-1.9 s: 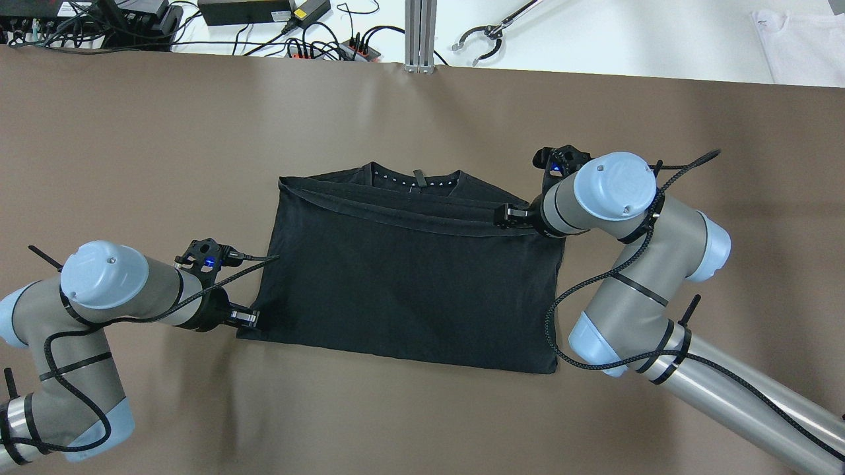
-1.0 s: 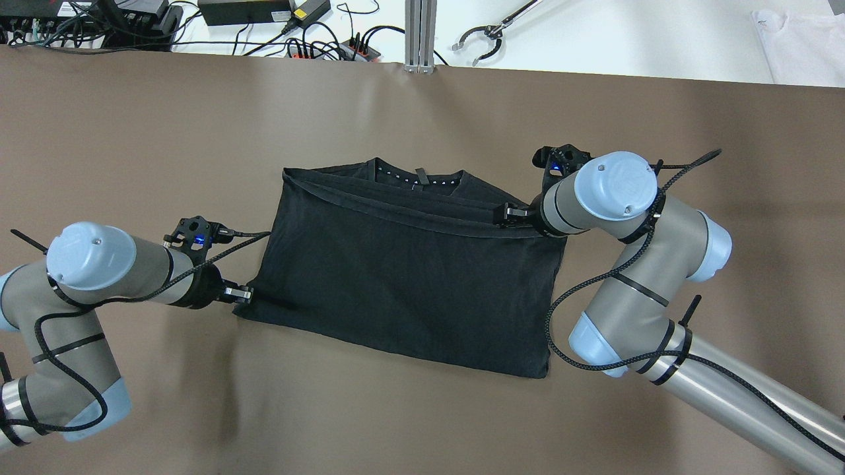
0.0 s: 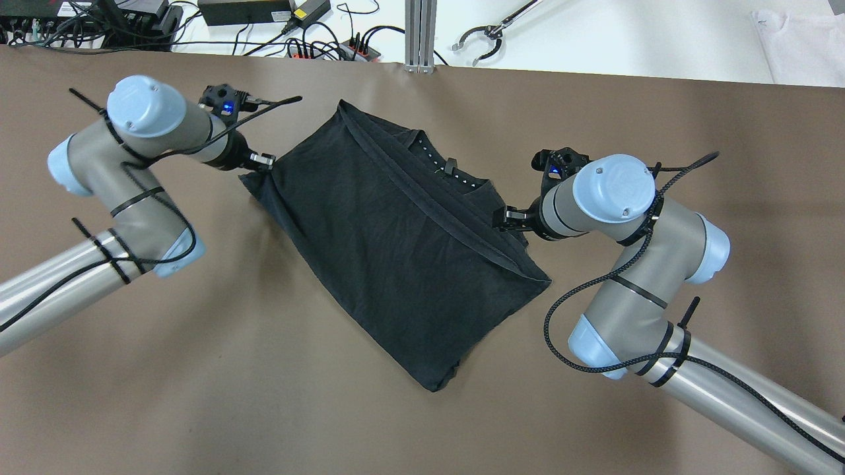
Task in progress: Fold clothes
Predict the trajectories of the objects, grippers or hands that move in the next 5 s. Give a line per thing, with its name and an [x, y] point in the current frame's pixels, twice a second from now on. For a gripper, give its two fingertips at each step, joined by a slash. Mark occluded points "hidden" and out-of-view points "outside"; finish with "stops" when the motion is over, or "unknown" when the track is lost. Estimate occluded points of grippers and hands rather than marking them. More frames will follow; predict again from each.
black T-shirt: [395, 241] [400, 215] [393, 208] [393, 208] [393, 208] [393, 208] [393, 208] [391, 212] [385, 222] [387, 234] [396, 248]
robot's left gripper: [284, 137]/[285, 138] [303, 92]/[305, 93] [271, 67]/[290, 77] [243, 53]/[282, 68] [228, 72]/[267, 86] [229, 79]/[268, 93] [231, 88]/[270, 102] stops
robot's right gripper: [502, 225]/[547, 230] [501, 227]/[546, 232] [499, 229]/[544, 234] [497, 232]/[541, 239] [482, 238]/[521, 254] [477, 247]/[509, 261] [486, 252]/[501, 259] [489, 254]/[490, 255] [461, 294]/[462, 295] [481, 334]/[483, 335] [492, 332]/[501, 336]

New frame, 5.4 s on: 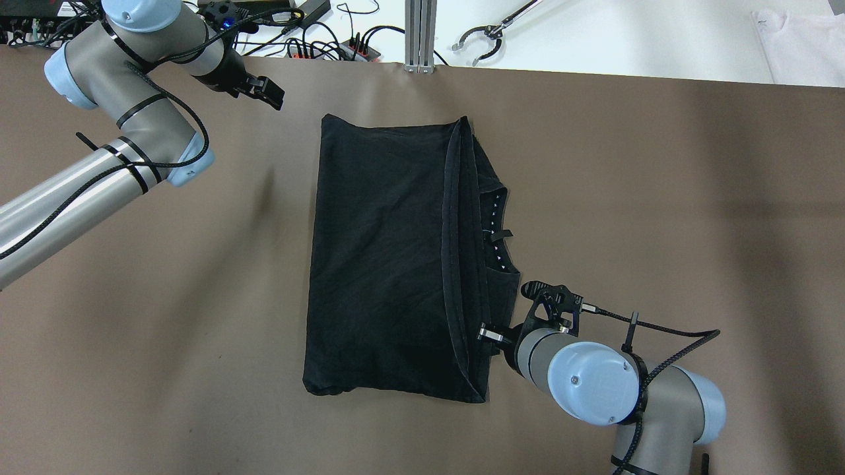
black T-shirt: [404, 260] [404, 260] [404, 260] [404, 260] [404, 260] [404, 260] [404, 260] [404, 260] [408, 263] [415, 269] [421, 273]
robot's right gripper: [487, 327]/[526, 336] [459, 328]/[506, 330] [452, 344]/[486, 339] [457, 351]/[480, 347] [447, 356]/[475, 350] [453, 358]/[475, 353] [460, 354]/[468, 352] [463, 353]/[464, 353] [486, 356]/[486, 356] [513, 364]/[515, 363] [494, 345]/[537, 338]

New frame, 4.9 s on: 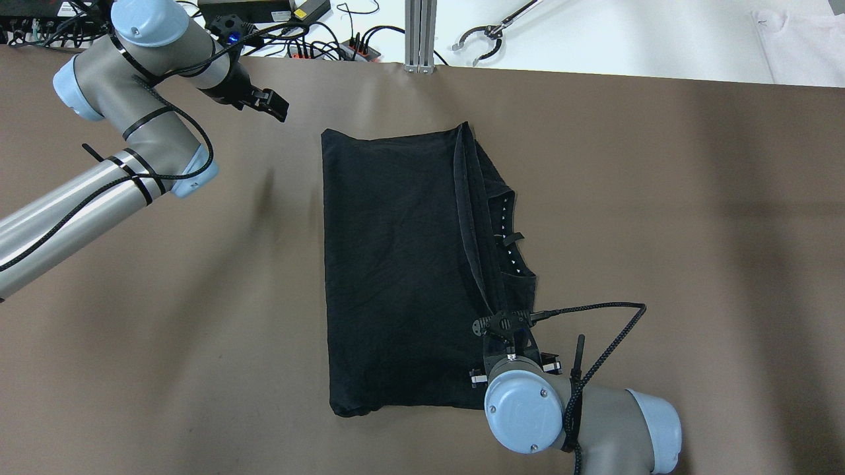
robot's left gripper: [241, 105]/[280, 116] [243, 107]/[282, 118] [242, 107]/[281, 118] [242, 107]/[281, 118] [243, 107]/[282, 118] [245, 106]/[284, 117] [247, 105]/[286, 116] [247, 105]/[286, 116] [250, 118]/[291, 123] [253, 213]/[296, 203] [270, 298]/[311, 277]
robot's right gripper: [496, 353]/[534, 347] [482, 302]/[529, 294] [471, 284]/[516, 275] [488, 269]/[532, 259] [505, 258]/[549, 247] [472, 216]/[517, 208] [458, 197]/[501, 190] [487, 177]/[529, 170] [487, 167]/[530, 162] [445, 171]/[491, 184] [444, 216]/[485, 240]

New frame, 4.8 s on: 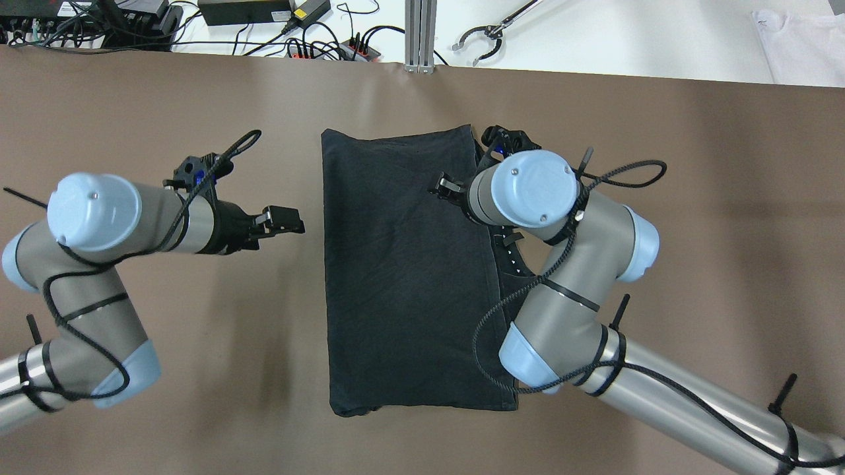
robot's left gripper: [259, 262]/[301, 244] [293, 348]/[331, 323] [315, 399]/[350, 370] [319, 402]/[353, 373] [328, 397]/[358, 371] [331, 393]/[356, 373] [343, 386]/[349, 382] stops
robot's right gripper: [441, 195]/[485, 215] [441, 241]/[478, 269] [436, 257]/[469, 289] [460, 270]/[496, 296] [479, 277]/[516, 301] [479, 277]/[517, 301] [480, 278]/[518, 302] [488, 282]/[527, 305] [518, 315]/[555, 337] [506, 337]/[542, 360] [496, 342]/[519, 359]

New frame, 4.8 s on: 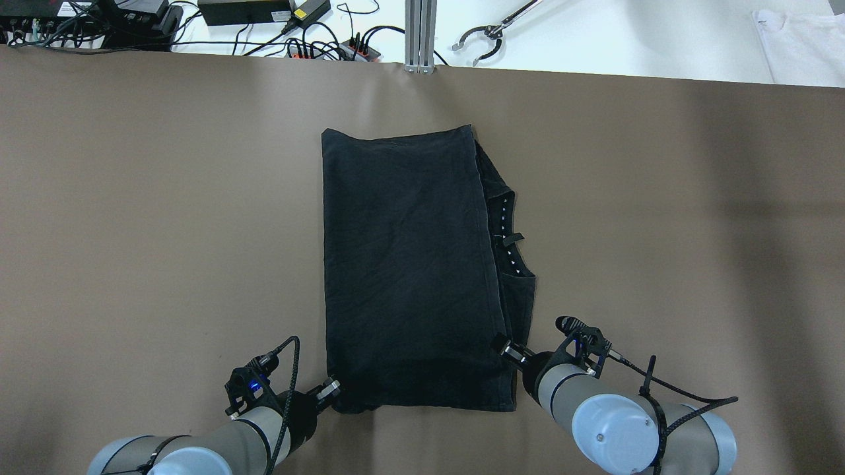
black T-shirt: [421, 273] [421, 274] [420, 275] [420, 283] [419, 301] [417, 292] [415, 266] [416, 259] [418, 251] [421, 244] [421, 243]
metal reacher tool: [492, 33] [492, 33] [492, 33] [492, 33] [492, 33] [492, 33] [492, 33] [498, 30] [509, 23] [520, 16] [527, 14]
robot's left gripper: [342, 384]/[343, 383] [341, 384]/[342, 383] [342, 384]/[342, 383] [336, 390]/[337, 389] [307, 401]/[308, 400] [314, 315]/[315, 314] [317, 240]/[318, 240] [334, 199]/[335, 199] [336, 185]/[337, 185] [339, 180]/[353, 175] [326, 182]/[369, 166]
robot's right gripper: [498, 341]/[528, 362] [496, 341]/[515, 355] [500, 343]/[512, 352] [506, 357]/[508, 358] [506, 410]/[508, 411] [508, 348]/[510, 349] [497, 266]/[499, 267] [503, 238]/[504, 239] [486, 224]/[487, 225] [473, 198]/[482, 203] [436, 197]/[474, 221]

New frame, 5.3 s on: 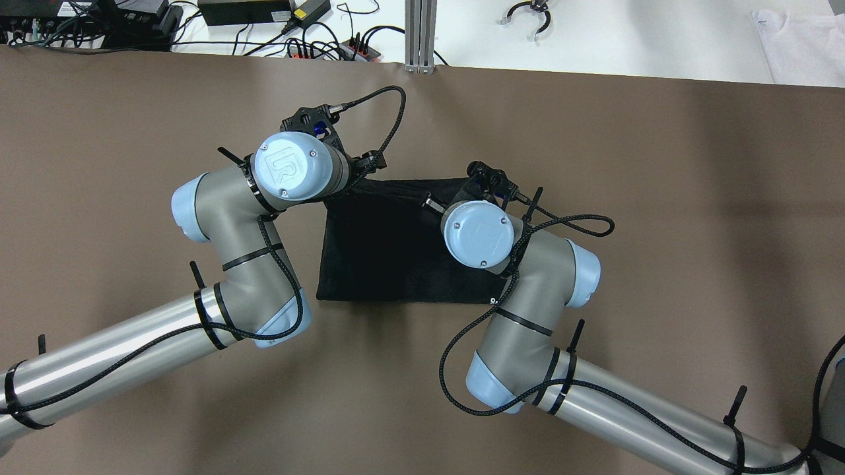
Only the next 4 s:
black T-shirt: [421, 243] [421, 243] [421, 243] [421, 243] [421, 241] [427, 233] [433, 227] stops
robot's left gripper: [325, 183]/[368, 166] [322, 185]/[366, 169] [316, 189]/[360, 172] [314, 189]/[358, 173] [315, 192]/[359, 175] [316, 192]/[359, 176] [308, 192]/[353, 175] [220, 172]/[268, 162] [36, 130]/[93, 135]
robot's right gripper: [436, 206]/[473, 230] [453, 225]/[489, 247] [465, 236]/[470, 239] [474, 226]/[474, 226] [485, 188]/[485, 188] [505, 161]/[505, 161] [475, 140]/[502, 155] [489, 149]/[531, 158] [641, 157]/[689, 147]

